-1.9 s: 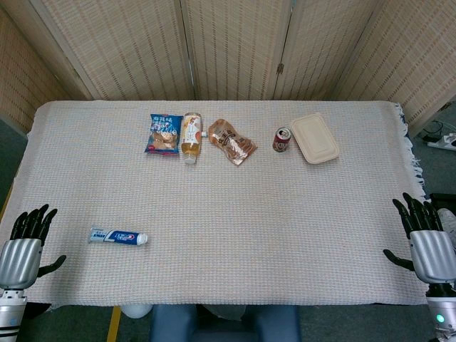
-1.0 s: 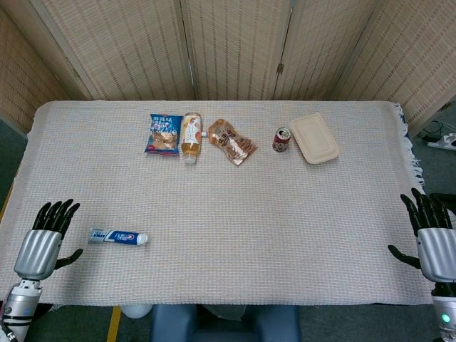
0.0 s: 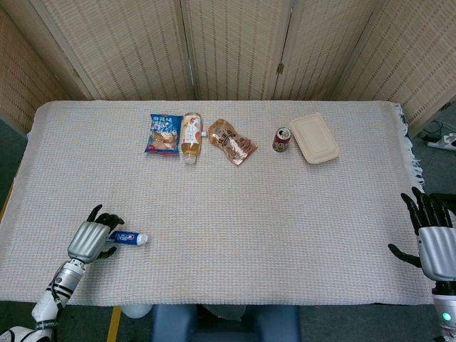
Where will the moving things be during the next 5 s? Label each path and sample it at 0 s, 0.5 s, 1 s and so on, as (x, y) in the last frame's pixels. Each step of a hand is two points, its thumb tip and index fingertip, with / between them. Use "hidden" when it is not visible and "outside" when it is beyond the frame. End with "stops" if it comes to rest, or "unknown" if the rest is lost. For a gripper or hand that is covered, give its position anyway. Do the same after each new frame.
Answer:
blue and white toothpaste tube: (118, 237) (118, 237) (118, 237) (121, 233) (137, 225) (168, 222) (199, 227) (209, 229) (209, 228) (202, 225) (204, 225)
left robot hand: (115, 248)/(123, 223) (114, 245)/(120, 226) (113, 243)/(117, 229) (115, 239)/(118, 227) (129, 232)/(132, 220) (158, 228)/(163, 217) (187, 232)/(193, 220) (198, 234)/(204, 222) (199, 233)/(204, 221) (192, 230)/(198, 219) (194, 232)/(199, 220)
right robot hand: (389, 245)/(401, 194) (389, 246)/(402, 195) (389, 247)/(403, 196) (387, 248)/(400, 197) (368, 247)/(373, 195) (324, 241)/(316, 197) (280, 237)/(264, 207) (256, 247)/(238, 220) (254, 250)/(236, 223) (257, 251)/(240, 224) (249, 257)/(234, 211)

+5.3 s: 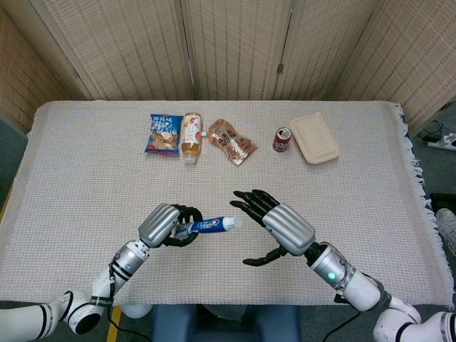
blue and white toothpaste tube: (206, 227) (216, 227) (219, 227) (219, 226) (217, 225) (217, 225) (214, 224) (204, 220) (193, 217) (181, 217) (176, 219)
left robot hand: (197, 233)/(202, 221) (208, 233)/(213, 221) (211, 233)/(216, 220) (212, 232)/(217, 219) (210, 230)/(215, 217) (210, 231)/(215, 218) (209, 230)/(214, 217) (196, 226)/(202, 215) (184, 224)/(190, 211) (175, 227)/(179, 194) (155, 218)/(156, 175)
right robot hand: (243, 261)/(230, 202) (231, 261)/(217, 202) (222, 261)/(209, 201) (214, 259)/(203, 200) (210, 257)/(200, 197) (207, 259)/(197, 197) (211, 260)/(200, 197) (239, 255)/(230, 189) (263, 248)/(259, 182) (274, 245)/(273, 180) (302, 237)/(304, 175)

